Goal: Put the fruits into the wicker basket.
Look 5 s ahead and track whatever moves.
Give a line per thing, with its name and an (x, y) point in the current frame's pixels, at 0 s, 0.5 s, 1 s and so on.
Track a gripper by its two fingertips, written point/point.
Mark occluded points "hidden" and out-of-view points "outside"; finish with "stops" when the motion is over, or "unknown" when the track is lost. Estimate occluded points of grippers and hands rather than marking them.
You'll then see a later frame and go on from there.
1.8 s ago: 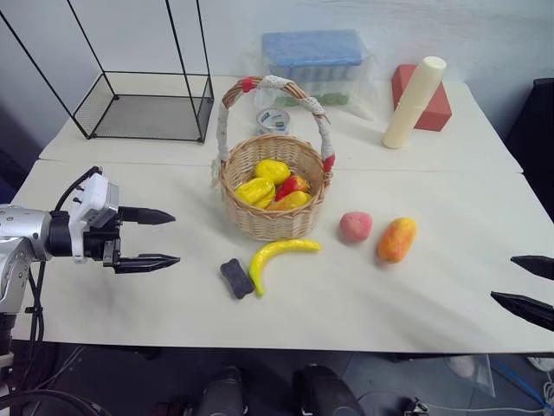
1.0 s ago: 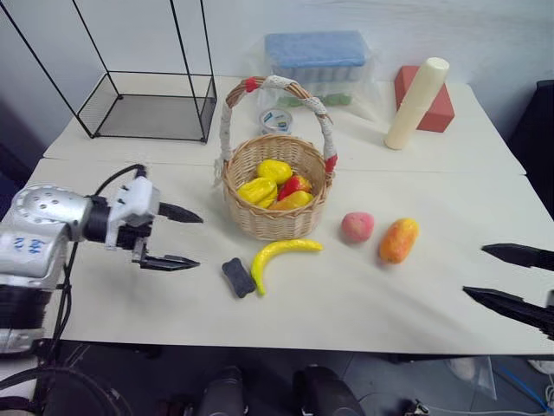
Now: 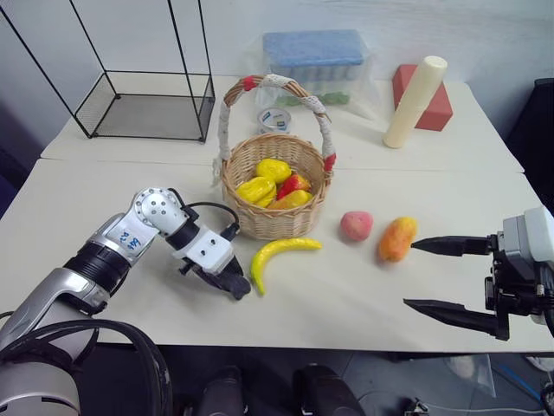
dark grey eraser: (237, 278) (195, 258) (153, 237) stops
yellow banana: (275, 257) (271, 255) (267, 254) (270, 254) (270, 254) (263, 226) (255, 191) (247, 156) (261, 167) (276, 182) (281, 185)
pink peach: (356, 226) (351, 225) (346, 224) (348, 224) (350, 221) stops
orange-red mango: (397, 240) (392, 238) (387, 236) (390, 236) (391, 235) stops
wicker basket: (275, 172) (270, 172) (264, 172) (267, 170) (267, 168) (267, 167) (266, 167) (266, 166) (267, 167) stops
left gripper: (245, 277)/(236, 291) (206, 252)/(202, 267) (166, 227)/(168, 242) (191, 222)/(191, 256) (225, 218)/(215, 261) (225, 206)/(216, 249) (217, 191)/(212, 233) (209, 177)/(209, 218) (216, 181)/(214, 223) (226, 183)/(221, 226) (231, 181)/(227, 224)
right gripper: (410, 245)/(403, 300) (395, 239)/(388, 294) (379, 233)/(374, 288) (379, 236)/(373, 289) (326, 223)/(317, 256) (306, 201)/(297, 223) (297, 176)/(288, 194) (289, 152)/(280, 164) (335, 170)/(316, 189) (388, 194)/(361, 221) (375, 201)/(352, 226)

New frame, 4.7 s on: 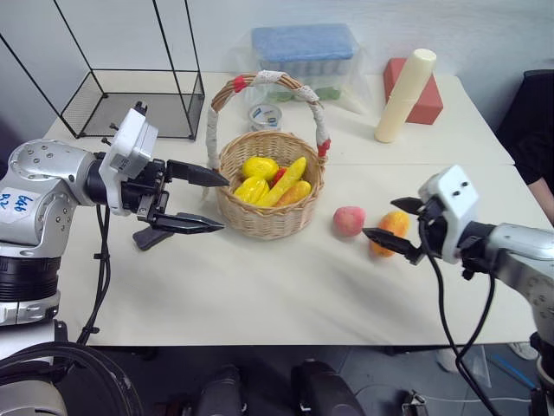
pink peach: (349, 220) (346, 217) (344, 215) (317, 193) (277, 183) (269, 186) (269, 186) (267, 186) stops
orange-red mango: (390, 233) (386, 231) (383, 229) (379, 227) (380, 227) (360, 218) (363, 218) (359, 218) (297, 157) (268, 149) (261, 158)
left gripper: (230, 183)/(225, 226) (231, 181)/(228, 223) (232, 178)/(231, 220) (231, 174)/(231, 216) (232, 172)/(232, 213) (245, 175)/(242, 218) (243, 171)/(241, 213) (241, 168)/(240, 211) (220, 160)/(223, 200) (218, 156)/(223, 195) (224, 154)/(227, 194)
right gripper: (390, 202)/(362, 230) (366, 200)/(346, 223) (342, 198)/(330, 217) (335, 174)/(318, 199) (332, 159)/(307, 197) (436, 213)/(405, 246) (373, 204)/(372, 242) (357, 208)/(364, 232) (303, 139)/(296, 178) (295, 126)/(279, 158) (319, 125)/(293, 147)

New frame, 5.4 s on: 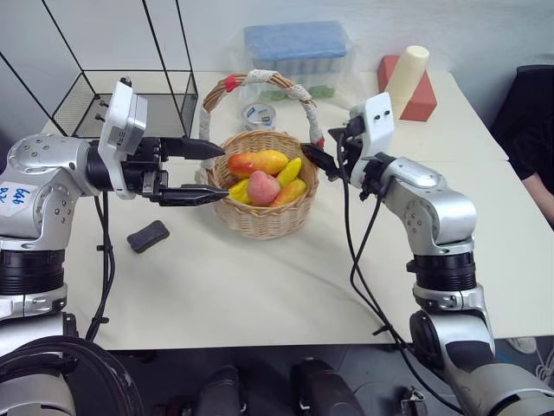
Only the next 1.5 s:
yellow banana: (276, 185) (344, 194) (411, 202) (441, 205)
pink peach: (263, 188) (330, 193) (396, 199) (427, 201)
orange-red mango: (257, 164) (327, 169) (396, 174) (428, 176)
wicker basket: (261, 168) (337, 174) (413, 179) (447, 181)
left gripper: (226, 153)/(230, 192) (239, 147)/(242, 187) (251, 142)/(254, 182) (257, 140)/(261, 179)
right gripper: (327, 131)/(300, 144) (398, 155)/(378, 163) (469, 179)/(456, 182) (527, 192)/(498, 196)

